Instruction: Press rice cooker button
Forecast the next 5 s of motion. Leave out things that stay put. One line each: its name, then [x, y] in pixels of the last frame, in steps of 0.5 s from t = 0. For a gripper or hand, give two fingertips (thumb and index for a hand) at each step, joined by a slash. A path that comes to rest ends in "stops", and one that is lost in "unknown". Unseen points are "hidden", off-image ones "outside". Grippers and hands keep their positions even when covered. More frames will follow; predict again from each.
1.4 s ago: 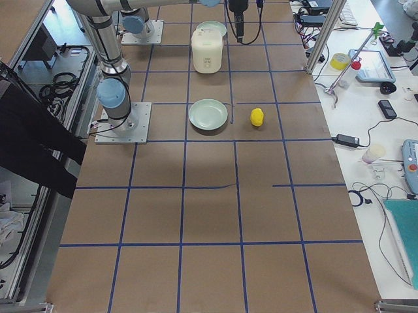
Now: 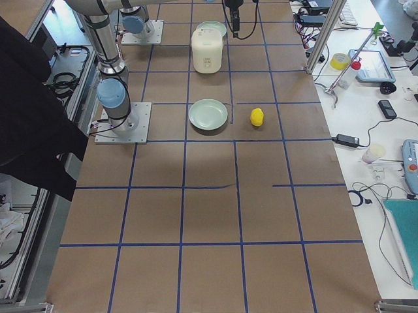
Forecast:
white rice cooker lid: [207, 38] [207, 38] [207, 38] [207, 38] [207, 38] [207, 37] [207, 36] [207, 27] [207, 16] stops
black robot gripper: [235, 37]/[237, 37] [230, 32]/[232, 32] [223, 30]/[225, 30] [214, 35]/[216, 35] [208, 41]/[210, 41] [208, 41]/[210, 41] [208, 41]/[210, 41] [213, 39]/[215, 39] [223, 38]/[225, 38] [233, 40]/[235, 40] [238, 41]/[240, 41]
human hand: outside outside [34, 57]/[36, 68] [56, 8]/[59, 14] outside outside outside outside outside outside outside

